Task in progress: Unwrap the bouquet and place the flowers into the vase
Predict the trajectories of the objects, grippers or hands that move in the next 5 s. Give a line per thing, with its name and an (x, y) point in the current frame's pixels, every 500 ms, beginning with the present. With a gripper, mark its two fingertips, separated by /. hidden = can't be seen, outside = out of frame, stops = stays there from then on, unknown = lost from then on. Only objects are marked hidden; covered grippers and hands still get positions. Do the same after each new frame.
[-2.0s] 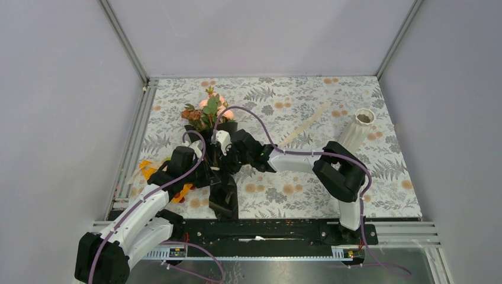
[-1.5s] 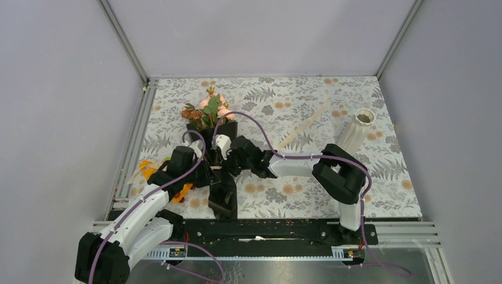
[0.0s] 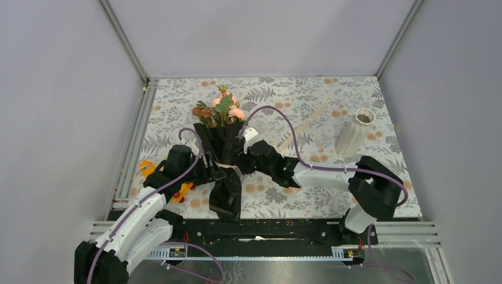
robot's left gripper: (213, 178)/(224, 175) (212, 154)/(226, 154) (216, 158)/(227, 159) (215, 163)/(226, 164) (216, 164)/(221, 164) (218, 163)/(218, 163) (219, 172)/(219, 172) (219, 177)/(219, 177) stops
robot's right gripper: (236, 162)/(241, 158) (232, 168)/(236, 165) (230, 167)/(234, 165) (228, 167)/(233, 164) (228, 163)/(229, 163) (237, 161)/(237, 161) (234, 166)/(237, 164) (221, 165)/(225, 162) (219, 170)/(223, 166) (218, 168)/(221, 166) (219, 167)/(219, 167)

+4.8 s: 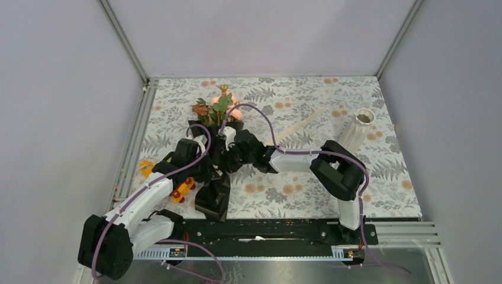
cream ribbon: (271, 144) (267, 144) (267, 144) (267, 144) (267, 145) (266, 146) (263, 150) (260, 153) (256, 156) stops
robot's left gripper: (219, 176)/(219, 176) (218, 176)/(218, 176) (216, 176)/(217, 176) (216, 177)/(216, 176) (215, 176)/(216, 176) (215, 176)/(215, 176) (210, 175)/(218, 173) (208, 165)/(217, 163) (215, 162)/(220, 160) (217, 159)/(220, 157) (220, 158)/(223, 157)
robot's right gripper: (219, 168)/(219, 167) (216, 163)/(216, 163) (217, 165)/(218, 164) (217, 168)/(220, 165) (217, 169)/(217, 169) (215, 164)/(215, 164) (213, 163)/(213, 163) (215, 157)/(215, 157) (216, 153)/(216, 153) stops

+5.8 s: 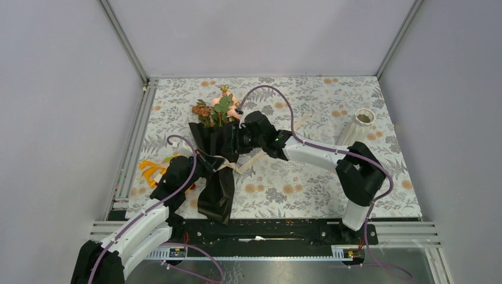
cream ribbon: (254, 158) (252, 160) (247, 161) (245, 162) (244, 163) (243, 164) (243, 166) (243, 166) (240, 166) (236, 168) (232, 170)
robot's left gripper: (223, 159)/(223, 159) (221, 159)/(221, 159) (213, 156)/(213, 156) (208, 159)/(208, 159) (206, 159)/(206, 159) (203, 156)/(203, 156) (202, 158)/(202, 158) (204, 155)/(204, 155) (206, 155)/(206, 155) (204, 155)/(204, 155) (197, 154)/(197, 154)
robot's right gripper: (222, 150)/(229, 149) (233, 159)/(241, 157) (230, 170)/(239, 165) (230, 174)/(238, 168) (233, 173)/(235, 172) (234, 171)/(241, 167) (219, 161)/(226, 154) (210, 158)/(216, 153) (210, 170)/(214, 164) (219, 176)/(219, 175) (225, 171)/(225, 171)

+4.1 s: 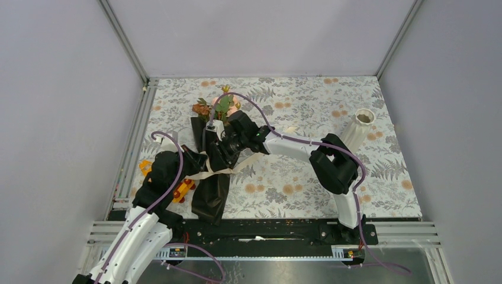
cream ribbon: (238, 166) (235, 169) (230, 170) (226, 170) stops
robot's left gripper: (206, 155)/(206, 155) (203, 155)/(203, 155) (195, 154)/(195, 154) (186, 155)/(186, 155) (179, 158)/(179, 158) (165, 161)/(177, 150) (209, 153)/(224, 154) (221, 163)/(236, 166) (222, 169)/(238, 175) (223, 170)/(233, 174) (223, 171)/(227, 173)
robot's right gripper: (211, 171)/(214, 166) (222, 176)/(222, 176) (225, 169)/(225, 169) (238, 175)/(238, 175) (249, 170)/(249, 170) stops

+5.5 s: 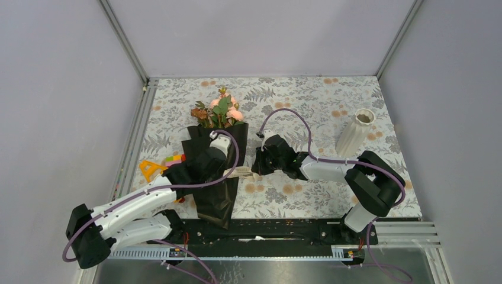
cream ribbon: (227, 173) (224, 170) (219, 169) (214, 170) (214, 172) (214, 172) (214, 173) (209, 172) stops
robot's left gripper: (221, 169)/(221, 169) (200, 158)/(200, 158) (170, 158)/(170, 158) (143, 160)/(143, 160) (134, 160)/(134, 159) (138, 160)/(159, 152) (189, 157)/(209, 157) (218, 176)/(237, 181) (218, 181)/(240, 184) (212, 180)/(235, 182) (213, 179)/(235, 180)
robot's right gripper: (253, 169)/(253, 169) (257, 166)/(257, 166) (267, 167)/(267, 167) (270, 165)/(270, 165) (269, 163)/(278, 163) (251, 174)/(260, 168) (240, 174)/(246, 169) (235, 171)/(241, 165) (235, 172)/(240, 167) (235, 174)/(239, 170) (234, 173)/(237, 171)

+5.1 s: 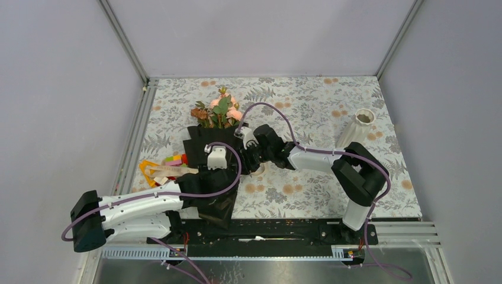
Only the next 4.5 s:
cream ribbon: (208, 172) (208, 172) (207, 171) (210, 170) (224, 165) (237, 161) (232, 163) (235, 161) stops
robot's left gripper: (214, 178)/(233, 179) (219, 179)/(227, 179) (220, 180)/(223, 180) (220, 177)/(220, 177) (208, 169)/(208, 169) (182, 153)/(182, 153) (144, 140)/(144, 140) (125, 147)/(125, 147) (119, 153)/(139, 144) (136, 147)/(160, 137)
robot's right gripper: (234, 173)/(236, 171) (235, 172)/(235, 172) (235, 172)/(235, 172) (241, 168)/(241, 168) (258, 156)/(258, 156) (279, 145)/(279, 145) (296, 129)/(296, 129) (301, 125)/(301, 125) (294, 126)/(304, 127) (281, 130)/(297, 130)

